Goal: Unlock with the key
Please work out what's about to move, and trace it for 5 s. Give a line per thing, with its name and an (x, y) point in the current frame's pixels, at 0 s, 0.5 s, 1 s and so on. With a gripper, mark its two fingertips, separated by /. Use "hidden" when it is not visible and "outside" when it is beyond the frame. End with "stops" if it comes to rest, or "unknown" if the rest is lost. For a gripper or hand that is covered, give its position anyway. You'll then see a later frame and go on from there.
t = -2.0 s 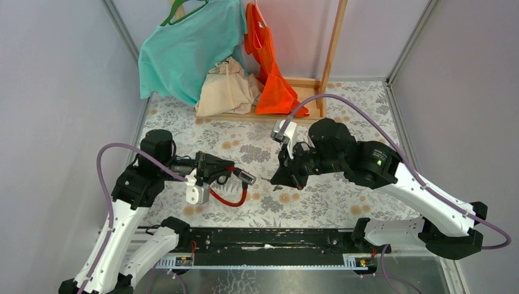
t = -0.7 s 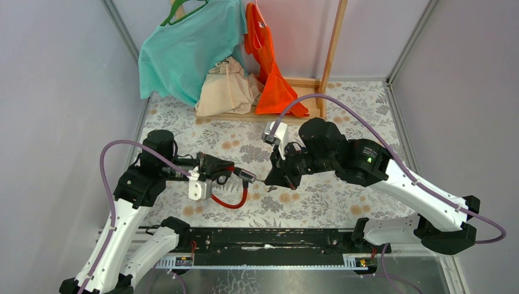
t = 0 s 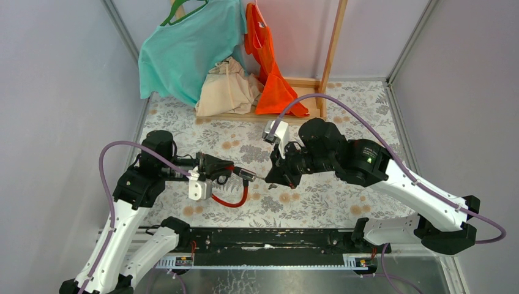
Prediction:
red cable lock: (233, 185) (232, 184) (232, 183) (230, 181) (226, 173) (225, 170) (223, 173) (213, 182) stops
small silver keys: (267, 182) (264, 181) (260, 180) (256, 184) (254, 181) (256, 175) (258, 167) (277, 154) hidden hidden hidden
robot's left gripper: (236, 168)/(236, 169) (235, 167)/(235, 168) (235, 166)/(235, 167) (232, 165)/(232, 166) (231, 165)/(231, 166) (232, 159)/(232, 160) (233, 146)/(233, 147) (228, 135)/(229, 135) (220, 138)/(220, 139) (219, 140)/(219, 140) (212, 130)/(227, 141)
robot's right gripper: (266, 178)/(266, 178) (264, 178)/(264, 178) (259, 175)/(259, 175) (253, 177)/(253, 177) (253, 177)/(253, 177) (256, 170)/(256, 170) (258, 163)/(266, 162) (279, 149)/(297, 145) (284, 156)/(304, 154) (278, 171)/(296, 170) (278, 173)/(291, 172)

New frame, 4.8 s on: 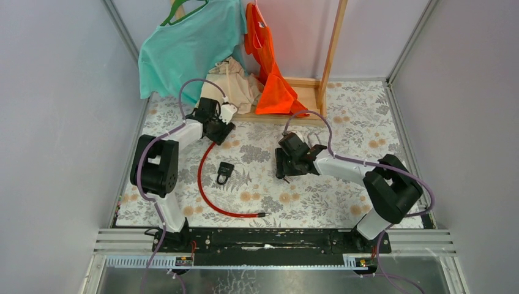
black-headed keys: (281, 172) (281, 172) (285, 175) (270, 172) (255, 174) (253, 172) (253, 170) (252, 169) (251, 173) (250, 178) (250, 179)
robot's left gripper: (213, 131)/(224, 140) (211, 125)/(227, 137) (204, 122)/(222, 132) (229, 146)/(236, 159) (251, 172)/(248, 190) (252, 175)/(251, 186) (249, 173)/(249, 175) (248, 176)/(248, 176) (245, 185)/(245, 185) (244, 189)/(244, 189) (244, 190)/(244, 190)
robot's right gripper: (278, 173)/(292, 172) (279, 172)/(287, 171) (282, 170)/(282, 170) (270, 167)/(270, 167) (255, 168)/(255, 168) (253, 165)/(253, 165) (253, 165)/(253, 165) (253, 164)/(255, 163) (257, 166)/(262, 159) (250, 174)/(252, 163) (245, 177)/(245, 172)

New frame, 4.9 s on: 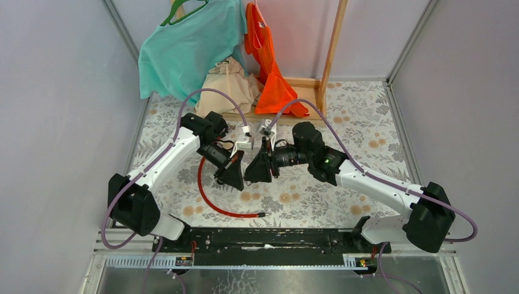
black-headed keys: (250, 179) (254, 180) (256, 181) (257, 182) (256, 181) (252, 172) (245, 167) (243, 162) (243, 158) (241, 156) (248, 151)
robot's left gripper: (244, 190)/(244, 190) (243, 190)/(243, 190) (243, 183)/(240, 195) (246, 180)/(244, 190) (247, 184)/(247, 184) (240, 169)/(240, 169) (235, 158)/(235, 158) (236, 148)/(236, 148) (236, 144)/(236, 144) (235, 142)/(235, 142) (232, 135)/(229, 144)
robot's right gripper: (244, 178)/(245, 171) (246, 174)/(246, 174) (253, 173)/(253, 173) (252, 175)/(252, 175) (251, 174)/(251, 174) (252, 164)/(259, 157) (246, 153)/(253, 152) (243, 154)/(245, 155) (244, 155)/(244, 155) (238, 158)/(238, 158) (247, 150)/(247, 150)

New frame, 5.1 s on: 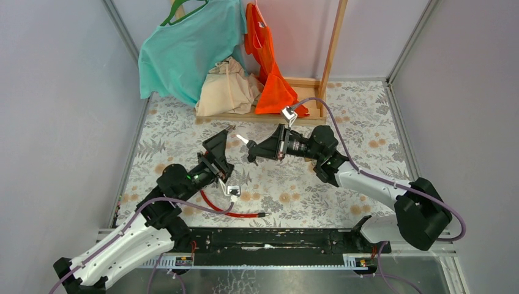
black padlock: (225, 172) (225, 172) (225, 172) (225, 172) (230, 166) (236, 171) hidden hidden hidden (225, 187) hidden
black-headed keys: (251, 149) (274, 164) (285, 170) (290, 172) (291, 172) (291, 172) (291, 170) (293, 168) stops
robot's left gripper: (230, 133)/(227, 145) (221, 152)/(226, 175) (218, 164)/(234, 175) (219, 169)/(232, 177) (225, 169)/(231, 179) (238, 168)/(234, 181) (241, 175)/(236, 187) (225, 177)/(220, 190) (220, 182)/(218, 194) (223, 177)/(222, 198) (216, 181)/(215, 197)
robot's right gripper: (249, 151)/(249, 151) (272, 166)/(272, 166) (288, 175)/(288, 175) (289, 174)/(289, 174) (291, 173)/(291, 173) (291, 175)/(291, 175) (290, 174)/(290, 174) (294, 170)/(294, 170) stops

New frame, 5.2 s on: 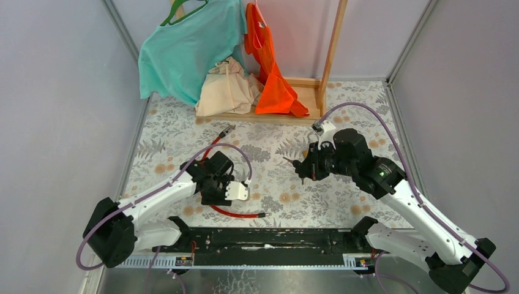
robot's left gripper: (216, 190)/(214, 203) (220, 191)/(218, 201) (217, 193)/(215, 198) (217, 189)/(214, 199) (215, 191)/(215, 192) (219, 179)/(219, 180) (221, 186)/(221, 187) (227, 178)/(222, 195) (224, 181)/(220, 193) (221, 183)/(220, 188) (238, 140)/(239, 145)

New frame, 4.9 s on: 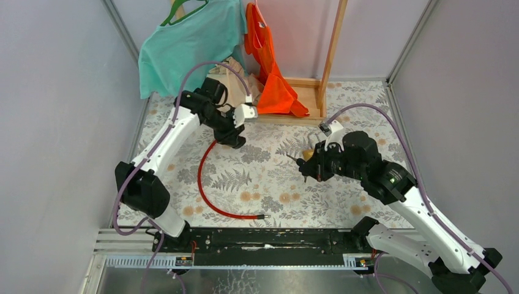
black padlock: (236, 141) (247, 154) (252, 152) (254, 153) (254, 153) (253, 153) (253, 153) (252, 155) (251, 158) (246, 161) (251, 164)
black-headed keys: (301, 165) (287, 166) (282, 165) (281, 164) (279, 163) (278, 162) (277, 162) (272, 164) (265, 166) (261, 173) (264, 173)
robot's left gripper: (236, 140)/(237, 145) (249, 153)/(249, 157) (254, 149)/(253, 153) (255, 150)/(253, 154) (256, 150)/(254, 154) (255, 151)/(253, 155) (255, 152)/(253, 156) (255, 154)/(253, 157) (254, 156)/(252, 160) (248, 160)/(247, 165) (253, 162)/(251, 166)
robot's right gripper: (301, 168)/(301, 168) (285, 168)/(285, 168) (282, 167)/(282, 167) (281, 167)/(281, 167) (280, 166)/(280, 166) (279, 164)/(279, 164) (277, 165)/(277, 165) (273, 167)/(273, 167) (264, 169)/(264, 169) (258, 173)/(258, 173) (264, 161)/(272, 147)

